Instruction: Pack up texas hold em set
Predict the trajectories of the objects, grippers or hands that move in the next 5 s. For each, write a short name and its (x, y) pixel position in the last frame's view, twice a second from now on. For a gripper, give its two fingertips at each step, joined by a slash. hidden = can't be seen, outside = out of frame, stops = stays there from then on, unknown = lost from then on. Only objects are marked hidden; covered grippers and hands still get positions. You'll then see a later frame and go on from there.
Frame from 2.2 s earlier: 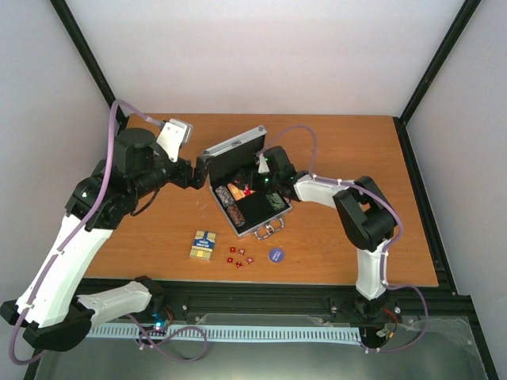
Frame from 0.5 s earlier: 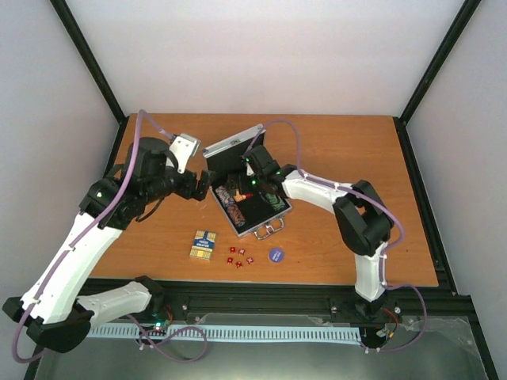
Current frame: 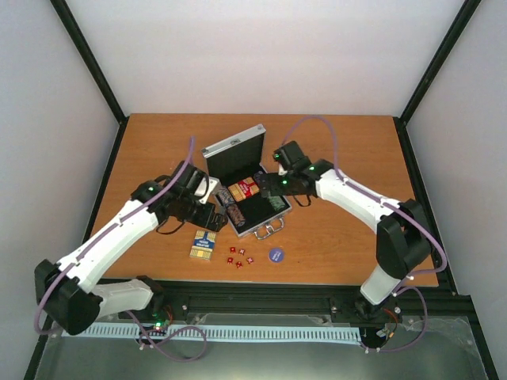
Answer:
blue card deck: (203, 245) (203, 245) (203, 245) (203, 245) (205, 244) (224, 207) (243, 201) (252, 200) (254, 207) (256, 209) (257, 209)
left gripper: (225, 216)/(218, 230) (221, 218)/(219, 236) (222, 225)/(221, 243) (221, 229)/(220, 246) (219, 228)/(218, 246) (237, 195)/(232, 213) (251, 192)/(253, 207) (255, 192)/(262, 205) (255, 199)/(263, 212) (257, 200)/(264, 214) (261, 193)/(259, 208)
right gripper: (261, 179)/(263, 195) (276, 183)/(278, 198) (281, 186)/(281, 202) (284, 187)/(284, 204) (287, 188)/(286, 205) (293, 185)/(292, 202) (301, 180)/(299, 197) (305, 178)/(303, 196) stops

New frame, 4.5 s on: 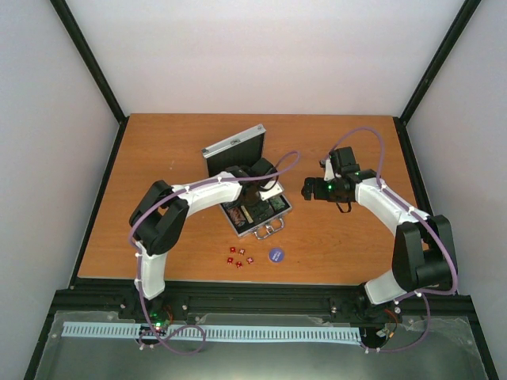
left gripper: (257, 200)/(264, 215) (261, 193)/(259, 207) (264, 189)/(255, 204) (262, 193)/(253, 207) (261, 199)/(253, 212) (263, 196)/(255, 208) (259, 217)/(251, 228) (256, 240)/(247, 250) (256, 245)/(248, 255) (254, 246)/(247, 255) (251, 248)/(245, 255)
right gripper: (307, 180)/(305, 198) (307, 181)/(304, 198) (307, 181)/(304, 199) (306, 181)/(304, 199) (306, 182)/(303, 199) (305, 183)/(303, 200) (305, 184)/(303, 202) (306, 187)/(303, 204) (307, 190)/(303, 207) stops

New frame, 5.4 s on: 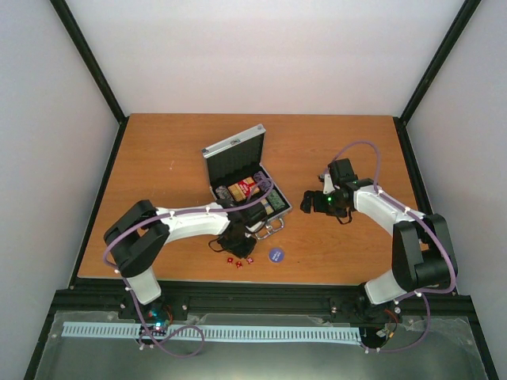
left gripper: (248, 251)/(243, 256) (257, 236)/(252, 241) (258, 213)/(254, 218) (261, 197)/(256, 201) (262, 195)/(258, 200) (263, 195)/(258, 199) (259, 194)/(254, 199) (257, 191)/(252, 197) (257, 187)/(250, 193) (253, 183)/(246, 190) (250, 188)/(243, 195)

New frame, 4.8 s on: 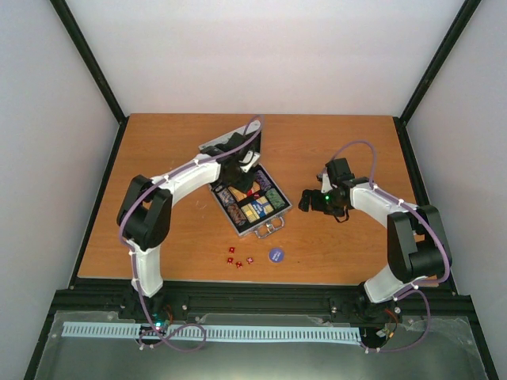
left gripper: (252, 186)/(245, 192) (248, 192)/(241, 199) (248, 194)/(241, 200) (249, 193)/(242, 199) (251, 191)/(244, 198) (252, 189)/(245, 196) (255, 191)/(247, 198) (257, 190)/(249, 197) (256, 189)/(249, 196) (256, 182)/(249, 190) (259, 229)/(250, 238)

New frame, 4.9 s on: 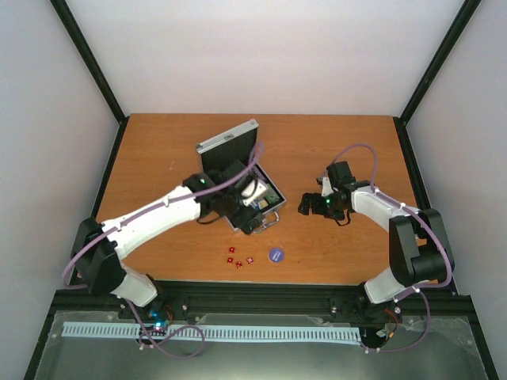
red die: (250, 260) hidden hidden hidden hidden hidden hidden hidden (249, 192) stops
left gripper: (258, 225)/(250, 234) (261, 255)/(250, 267) (262, 263)/(252, 274) (257, 262)/(249, 270) (253, 231)/(248, 237) (253, 202)/(248, 207) (254, 194)/(249, 199) (256, 193)/(250, 199) (247, 224)/(239, 233) (239, 244)/(232, 255) (238, 247)/(233, 252)

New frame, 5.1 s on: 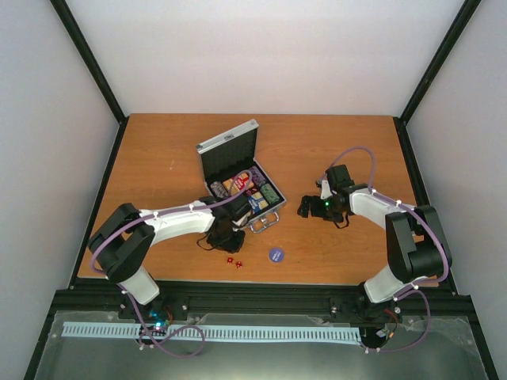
left gripper: (238, 247)/(233, 252) (240, 222)/(235, 227) (248, 198)/(243, 202) (247, 194)/(243, 199) (247, 203)/(243, 209) (244, 223)/(239, 231) (241, 243)/(236, 253) (238, 256)/(232, 265) (235, 254)/(231, 259) (240, 235)/(235, 239) (245, 201)/(240, 206)

